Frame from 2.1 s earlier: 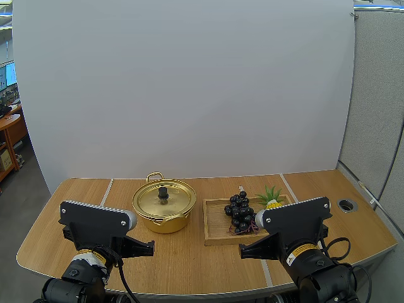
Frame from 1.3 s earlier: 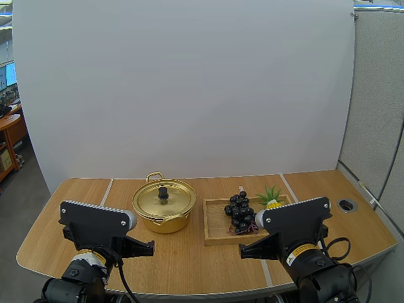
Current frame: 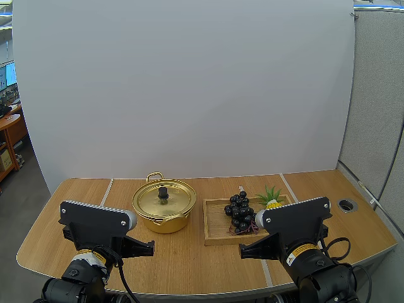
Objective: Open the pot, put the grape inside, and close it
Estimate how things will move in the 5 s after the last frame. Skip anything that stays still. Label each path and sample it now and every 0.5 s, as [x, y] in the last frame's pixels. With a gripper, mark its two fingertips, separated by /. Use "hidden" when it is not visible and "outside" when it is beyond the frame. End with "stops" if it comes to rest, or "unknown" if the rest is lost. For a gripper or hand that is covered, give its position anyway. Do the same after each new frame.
left gripper: [112, 213]/[107, 212] [112, 213]/[107, 212] [112, 213]/[107, 212] [112, 213]/[107, 212] [112, 213]/[107, 212] [112, 213]/[107, 212] [112, 213]/[107, 212] [112, 213]/[107, 212] [112, 213]/[107, 212] [111, 210]/[106, 209] [92, 167]/[83, 167]
right gripper: [278, 214]/[283, 213] [278, 214]/[283, 213] [278, 214]/[283, 213] [278, 214]/[283, 213] [278, 214]/[283, 213] [278, 214]/[283, 213] [278, 214]/[283, 213] [278, 214]/[283, 213] [278, 214]/[283, 213] [278, 214]/[283, 213] [289, 181]/[296, 180]

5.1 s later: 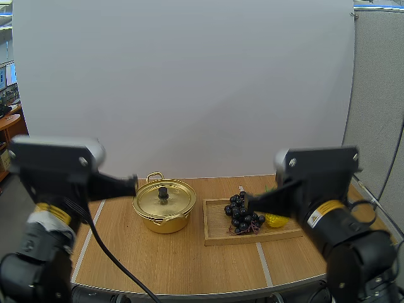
left gripper: [87, 156]/[77, 156] [80, 109]/[51, 112] [100, 99]/[67, 99] [129, 125]/[102, 122] [150, 164]/[131, 160] [159, 169]/[142, 165] [168, 175]/[153, 171] [172, 184]/[159, 180] [171, 195]/[159, 192] [172, 199]/[159, 196] [170, 199]/[160, 196]
right gripper: [292, 172]/[299, 172] [297, 140]/[320, 141] [290, 145]/[318, 145] [276, 162]/[304, 161] [262, 169]/[295, 169] [259, 168]/[295, 168] [256, 168]/[294, 168] stops

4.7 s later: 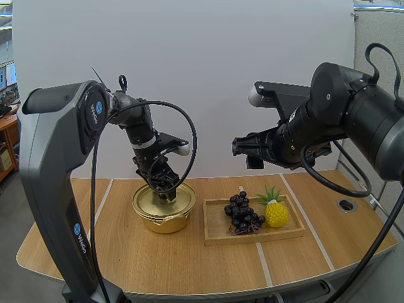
gold pot lid with black knob: [163, 198] [164, 198] [164, 197] [162, 162] [150, 51] hidden hidden hidden hidden hidden hidden
left gripper: [172, 199]/[160, 196] [169, 198]/[160, 195] [167, 196]/[161, 194] [165, 159]/[158, 157] [155, 51]/[147, 49] outside outside outside outside outside outside
right gripper: [254, 168]/[294, 167] [254, 168]/[294, 167] [254, 168]/[294, 167] [254, 168]/[294, 167] [254, 168]/[294, 167] [248, 173]/[284, 173] [241, 183]/[272, 182] [233, 198]/[261, 195] [231, 203]/[257, 199] [230, 214]/[255, 210] [230, 220]/[254, 216]

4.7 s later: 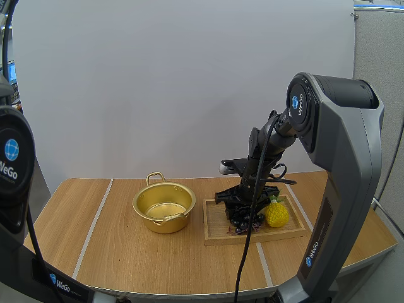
bunch of dark grapes: [244, 214] [244, 214] [244, 206] [242, 186] [211, 173] [169, 179] [166, 197] [165, 203] stops
right gripper: [230, 219]/[255, 215] [231, 221]/[253, 217] [231, 213]/[251, 210] [231, 193]/[249, 189] [202, 179]/[218, 174] [160, 184]/[175, 179] [159, 201]/[173, 196] [159, 208]/[174, 203] [156, 211]/[177, 204] [154, 199]/[181, 191] [156, 179]/[186, 170]

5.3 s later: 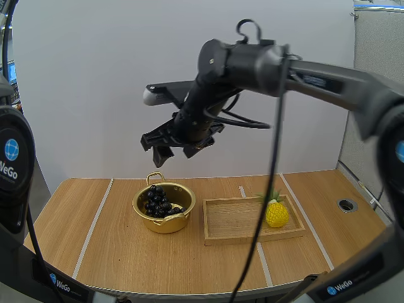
gold pot lid with black knob: hidden hidden hidden hidden hidden hidden [132, 19] [153, 100] [162, 159] [164, 180] [165, 198]
left gripper: outside outside outside outside outside outside [136, 19]/[127, 17] [157, 99]/[149, 97] [165, 157]/[158, 155] [167, 179]/[160, 177] [169, 198]/[162, 196]
right gripper: [157, 167]/[188, 157] [189, 171]/[227, 158] [226, 187]/[264, 175] [243, 193]/[283, 182] [252, 192]/[292, 182] stops

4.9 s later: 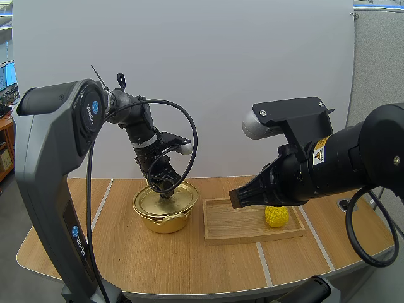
left gripper: [169, 198]/[162, 196] [168, 199]/[159, 196] [168, 201]/[156, 197] [166, 182]/[153, 177] [164, 133]/[148, 127] [162, 84]/[143, 77] [120, 24]/[91, 20] [89, 27]/[49, 19] [58, 77]/[3, 82] [88, 133]/[41, 131] [110, 173]/[73, 170]
right gripper: [254, 191]/[295, 181] [254, 191]/[295, 181] [254, 191]/[295, 181] [254, 191]/[295, 181] [254, 191]/[295, 181] [254, 191]/[295, 181] [256, 189]/[297, 180] [272, 181]/[312, 174] [287, 167]/[331, 162] [280, 170]/[321, 163] [271, 179]/[307, 173]

